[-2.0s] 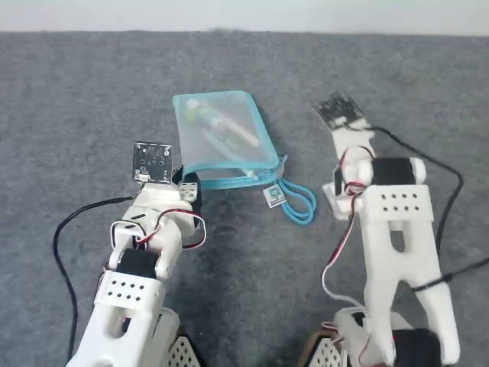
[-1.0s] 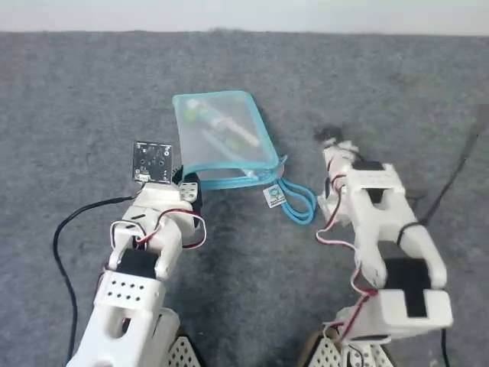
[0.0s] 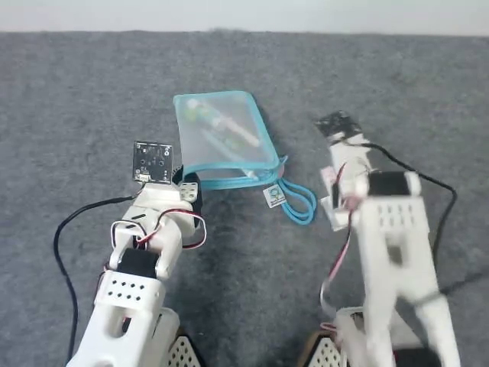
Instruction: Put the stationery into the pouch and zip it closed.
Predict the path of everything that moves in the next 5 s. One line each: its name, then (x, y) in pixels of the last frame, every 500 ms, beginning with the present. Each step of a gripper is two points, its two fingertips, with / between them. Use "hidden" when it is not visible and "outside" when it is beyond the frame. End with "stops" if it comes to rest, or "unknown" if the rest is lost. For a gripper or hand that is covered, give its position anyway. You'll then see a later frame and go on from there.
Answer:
blue mesh zip pouch: (225, 141) (225, 141) (231, 143) (235, 144) (226, 141) (219, 135) (215, 133) (215, 134) (219, 139) stops
pink eraser: (332, 182) (262, 209) hidden hidden hidden (219, 144) (215, 143) (213, 144) (218, 148) stops
green and white glue stick: (206, 114) (206, 114) hidden hidden (199, 115) (193, 112) (189, 112) (189, 113) (196, 114) stops
light blue pen: (229, 154) (229, 154) (234, 156) (237, 156) (230, 150) (221, 143) (217, 141) (217, 142) (222, 147) stops
green highlighter: (212, 130) (212, 130) hidden hidden (206, 128) (200, 125) (196, 124) (197, 125) (203, 128) stops
left gripper: (183, 166)/(189, 171) (183, 166)/(189, 171) (193, 171)/(199, 175) (205, 176)/(211, 180) (212, 178)/(218, 182) (201, 174)/(207, 177) stops
right gripper: (331, 186)/(345, 178) (258, 211)/(270, 200) (242, 189)/(254, 179) (240, 161)/(252, 151) (231, 149)/(243, 139) (221, 144)/(232, 134) (217, 143)/(232, 129) (218, 146)/(236, 131) (236, 161)/(253, 147) (273, 181)/(289, 167) (271, 175)/(288, 163)

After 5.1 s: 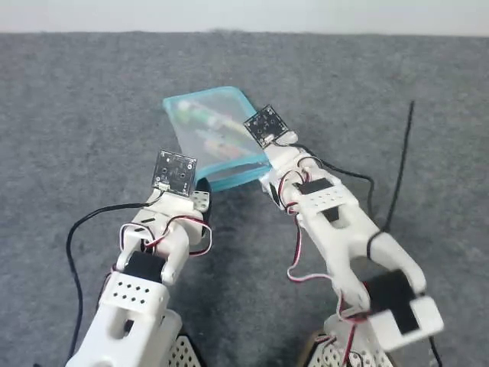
blue mesh zip pouch: (220, 138) (211, 135) (209, 135) (220, 134) (215, 140) (224, 143) (228, 144) stops
pink eraser: (220, 148) (211, 146) (209, 146) (215, 141) (200, 142) (201, 139) (205, 135) stops
green and white glue stick: (199, 114) (182, 115) (181, 115) (196, 111) (203, 112) (210, 114) (215, 113) stops
cream pen: (224, 121) (215, 121) (214, 120) (225, 115) (224, 124) (231, 128) (237, 129) stops
light blue pen: (225, 145) (215, 141) (214, 140) (220, 136) (215, 144) (221, 146) (226, 145) stops
green highlighter: (206, 128) (192, 125) (190, 125) (203, 122) (206, 124) (213, 127) (217, 128) stops
left gripper: (198, 174)/(204, 177) (197, 174)/(203, 177) (196, 174)/(202, 177) (196, 174)/(202, 177) (173, 169)/(179, 171) (184, 171)/(190, 174) (189, 172)/(195, 175) stops
right gripper: (271, 174)/(288, 162) (272, 166)/(287, 157) (278, 162)/(289, 157) (291, 141)/(299, 139) (250, 181)/(257, 176) (256, 193)/(262, 189) (266, 192)/(272, 187) (275, 189)/(282, 186) (276, 192)/(283, 188) (271, 196)/(279, 192) (278, 193)/(292, 187)

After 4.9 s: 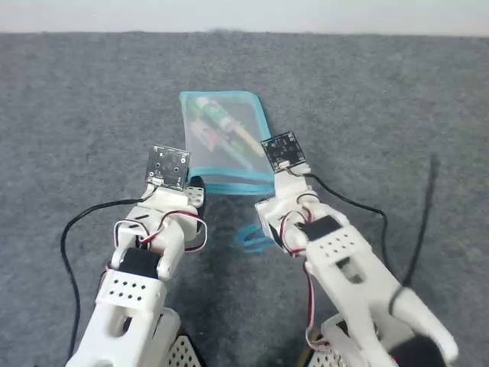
blue mesh zip pouch: (228, 144) (228, 143) (232, 143) (241, 143) (251, 157) (260, 170) (255, 168) (248, 163) (245, 161) (240, 156) (236, 147)
pink eraser: (205, 135) (205, 135) (209, 134) (221, 132) (236, 138) (246, 147) (239, 145) (230, 139) (227, 139) (222, 137) (218, 132)
green and white glue stick: (215, 113) (215, 113) (221, 114) (236, 115) (260, 128) (277, 143) (268, 141) (256, 133) (253, 132) (247, 128) (242, 121)
cream pen: (238, 129) (238, 128) (243, 128) (255, 128) (273, 148) (286, 164) (278, 161) (269, 154) (267, 152) (261, 147) (257, 139)
light blue pen: (227, 145) (227, 144) (230, 144) (238, 142) (246, 155) (252, 167) (246, 165) (240, 160) (238, 158) (234, 154) (231, 147)
green highlighter: (218, 129) (218, 128) (223, 128) (236, 128) (254, 140) (265, 154) (256, 150) (246, 143) (244, 142) (239, 139) (235, 132)
left gripper: (190, 173)/(196, 176) (189, 172)/(195, 175) (189, 172)/(195, 175) (189, 171)/(196, 174) (188, 173)/(194, 176) (184, 176)/(190, 179) (181, 177)/(187, 180) stops
right gripper: (275, 194)/(287, 189) (282, 189)/(298, 182) (282, 184)/(292, 178) (289, 174)/(296, 170) (250, 201)/(257, 195) (222, 235)/(228, 227) (226, 235)/(244, 213) (249, 231)/(283, 194) (249, 225)/(285, 193) (244, 211)/(270, 183) (242, 194)/(259, 171)

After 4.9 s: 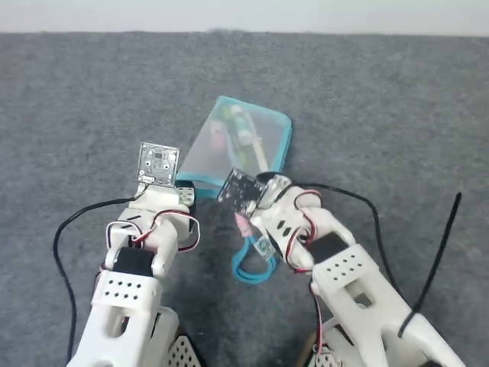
blue mesh zip pouch: (235, 152) (241, 125) (240, 122) (239, 128) (240, 131) (242, 133) (241, 136) (236, 146) (230, 154) (232, 149) (239, 141)
pink eraser: (218, 136) (220, 114) (219, 112) (219, 118) (221, 120) (223, 123) (223, 124) (220, 131) (215, 137) (219, 130) (228, 124)
green and white glue stick: (241, 125) (244, 105) (243, 103) (242, 109) (243, 111) (244, 113) (244, 117) (242, 128) (239, 135) (245, 127) (252, 116)
cream pen: (257, 143) (257, 121) hidden hidden hidden (258, 130) (259, 133) (257, 144) (254, 151) (258, 145) (265, 133)
light blue pen: (231, 151) (234, 128) (233, 125) (232, 131) (234, 134) (235, 136) (235, 139) (231, 146) (227, 153) (229, 148) (239, 140)
green highlighter: (235, 136) (238, 114) (238, 111) (237, 117) (238, 120) (239, 123) (240, 127) (238, 136) (235, 143) (239, 137) (247, 128)
left gripper: (178, 177)/(184, 180) (179, 172)/(198, 177) (196, 173)/(235, 188) (206, 177)/(246, 195) (204, 178)/(230, 190) (202, 180)/(214, 186) (207, 184)/(230, 196) (213, 188)/(254, 211) (220, 193)/(235, 202) (203, 188)/(210, 191) (181, 181)/(188, 184)
right gripper: (239, 200)/(258, 175) (256, 168)/(266, 157) (256, 163)/(263, 157) (254, 169)/(261, 163) (257, 171)/(264, 166) (260, 173)/(267, 168) (259, 182)/(266, 177) (255, 196)/(262, 190) (247, 204)/(254, 198) (248, 196)/(255, 190) (291, 178)/(306, 171)

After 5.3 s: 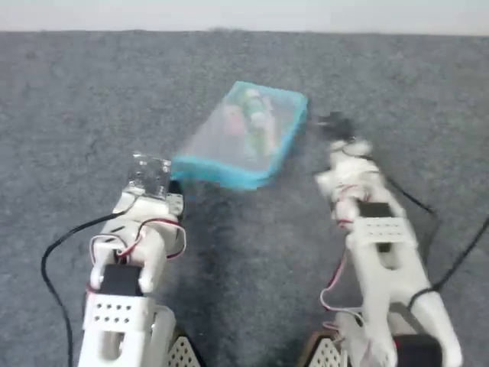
blue mesh zip pouch: (244, 137) (245, 153) (256, 152) (257, 149) (258, 140) (259, 131) (267, 137) (276, 141) (279, 156) (281, 167) (279, 175)
pink eraser: (234, 121) (227, 132) (236, 135) (237, 134) (238, 128) (239, 122) (246, 126) (256, 133) (259, 148) (257, 156) (255, 161)
green and white glue stick: (255, 109) (250, 123) (257, 123) (255, 120) (252, 113) (249, 106) (257, 110) (268, 117) (270, 131) (269, 139) (268, 142)
cream pen: (270, 126) (265, 145) (275, 141) (275, 140) (272, 129) (269, 119) (277, 124) (290, 131) (294, 145) (295, 154) (293, 159)
light blue pen: (246, 135) (241, 153) (253, 153) (254, 151) (256, 142) (258, 134) (265, 137) (274, 141) (278, 155) (282, 166) (284, 172)
green highlighter: (252, 123) (242, 134) (251, 135) (251, 131) (249, 123) (247, 114) (255, 118) (265, 125) (267, 139) (266, 148) (265, 153)
left gripper: (169, 177)/(176, 180) (191, 183)/(198, 187) (214, 192)/(221, 196) (215, 193)/(222, 197) (216, 193)/(223, 197) (218, 193)/(224, 197) (218, 193)/(229, 197) (208, 184)/(239, 192) (201, 177)/(234, 183) (192, 173)/(223, 180) (187, 179)/(217, 185)
right gripper: (322, 165)/(345, 158) (312, 182)/(340, 169) (265, 210)/(291, 187) (264, 211)/(283, 187) (279, 194)/(293, 179) (295, 177)/(302, 172) (305, 182)/(312, 177) (308, 182)/(316, 178) (311, 192)/(319, 188) (310, 213)/(318, 208) (307, 228)/(316, 223)

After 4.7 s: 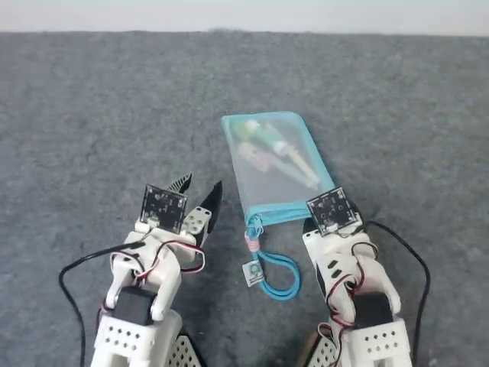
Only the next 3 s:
blue mesh zip pouch: (280, 168) (279, 179) (275, 181) (272, 183) stops
pink eraser: (254, 157) (256, 164) (252, 166) (249, 167) stops
green and white glue stick: (267, 138) (269, 144) (267, 146) (265, 147) stops
cream pen: (293, 154) (293, 162) (290, 165) (287, 168) stops
light blue pen: (284, 167) (283, 176) (277, 179) (271, 182) (267, 184) stops
green highlighter: (264, 149) (265, 155) (263, 158) (260, 160) stops
left gripper: (192, 173)/(222, 180) (184, 183)/(213, 189) (190, 201)/(212, 206) (197, 219)/(210, 223) (202, 233)/(209, 236) stops
right gripper: (307, 218)/(315, 213) (307, 236)/(317, 229) (315, 244)/(324, 238) (322, 253)/(332, 247) (331, 259)/(341, 254) (344, 256)/(352, 253) (344, 256)/(352, 253)

